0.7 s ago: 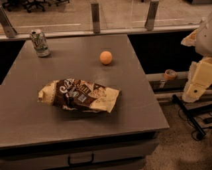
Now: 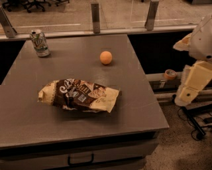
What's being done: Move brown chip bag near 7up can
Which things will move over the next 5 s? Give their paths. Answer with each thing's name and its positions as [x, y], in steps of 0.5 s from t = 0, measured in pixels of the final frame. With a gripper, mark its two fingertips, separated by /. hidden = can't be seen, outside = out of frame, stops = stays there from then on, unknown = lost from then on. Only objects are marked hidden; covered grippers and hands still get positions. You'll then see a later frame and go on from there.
brown chip bag: [79, 96] [79, 96] [79, 96] [79, 96] [79, 96] [79, 96] [79, 96] [76, 93] [69, 92] [60, 86] [54, 67]
robot gripper with yellow fingers: [179, 104]/[174, 47] [148, 118]/[145, 61] [130, 125]/[129, 67] [117, 129]/[119, 70] [102, 133]/[107, 75] [90, 133]/[98, 78] [87, 126]/[94, 80] [86, 109]/[89, 89] [80, 98]/[81, 90] [72, 84]/[73, 79] [67, 56]/[68, 53]

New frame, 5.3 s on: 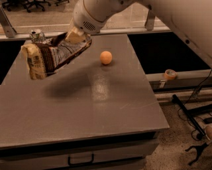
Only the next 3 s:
brown chip bag: [54, 55] [52, 45] [52, 41] [56, 46] [65, 59] stops
robot gripper with yellow fingers: [65, 43]/[66, 39] [61, 33]/[63, 30] [60, 29]/[62, 26] [61, 31]/[61, 24] [63, 36]/[61, 20] [67, 41]/[64, 8] [74, 38]/[74, 3]

